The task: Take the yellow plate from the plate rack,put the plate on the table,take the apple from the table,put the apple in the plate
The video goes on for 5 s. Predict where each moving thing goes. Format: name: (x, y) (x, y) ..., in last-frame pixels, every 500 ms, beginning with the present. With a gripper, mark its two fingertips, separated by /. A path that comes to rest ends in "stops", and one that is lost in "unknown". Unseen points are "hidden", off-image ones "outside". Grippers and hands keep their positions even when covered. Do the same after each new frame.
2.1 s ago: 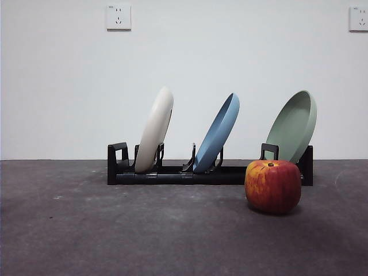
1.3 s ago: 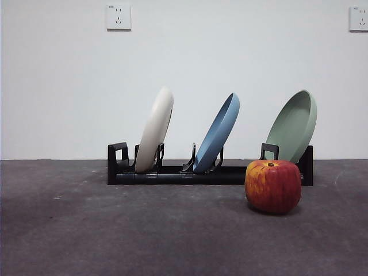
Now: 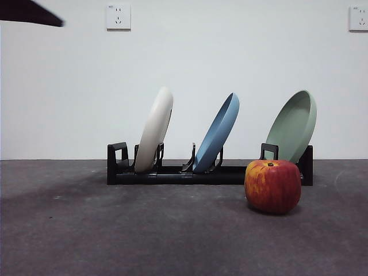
cream plate: (154, 130) (154, 130) (154, 130) (151, 115) (137, 91) (117, 99) (158, 193) (168, 210) stops
left gripper: (63, 24)/(86, 0) (142, 85)/(175, 63) (155, 113)/(179, 104) (163, 86)/(168, 86) (153, 65)/(157, 66) (145, 91)/(148, 95) (186, 205)/(199, 210) (195, 187)/(218, 199) (195, 62)/(220, 70) outside outside
right gripper: outside outside outside outside outside outside outside outside outside (264, 113)/(312, 133) (248, 164)/(299, 172)

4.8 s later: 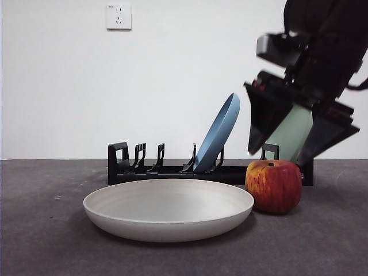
red apple: (273, 187) (273, 187) (273, 187) (275, 187) (261, 136) (190, 177) (185, 189) (182, 189) stops
right gripper: (250, 154)/(299, 164) (246, 177)/(298, 182) (243, 184)/(296, 187) (252, 192)/(297, 188) (239, 141)/(282, 139) (166, 185)/(210, 178) (160, 197)/(207, 189) (150, 196)/(211, 189) (194, 123)/(250, 135) (270, 44)/(319, 80) outside

